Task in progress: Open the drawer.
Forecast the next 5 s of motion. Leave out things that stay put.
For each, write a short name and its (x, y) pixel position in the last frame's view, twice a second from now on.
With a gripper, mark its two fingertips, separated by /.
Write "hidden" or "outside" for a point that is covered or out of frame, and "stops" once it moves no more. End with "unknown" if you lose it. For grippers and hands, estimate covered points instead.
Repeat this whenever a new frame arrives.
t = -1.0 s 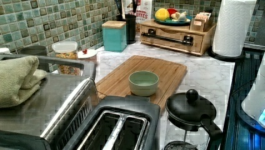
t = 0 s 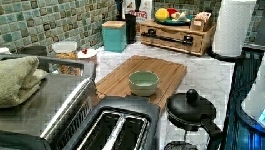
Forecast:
wooden drawer with black handle: (176, 36) (176, 36) (176, 36) (176, 36) (176, 36) (176, 36) (176, 36) (176, 36) (174, 37) (169, 40) (163, 44)
black robot gripper: (121, 15)/(137, 11) (138, 25)/(151, 18) (150, 31)/(162, 23) (151, 34)/(163, 26) (149, 38)/(160, 31) (157, 48)/(167, 41) (163, 55)/(172, 47) (161, 56)/(171, 48) (152, 55)/(164, 48) (145, 59)/(158, 52) (138, 64)/(151, 57)

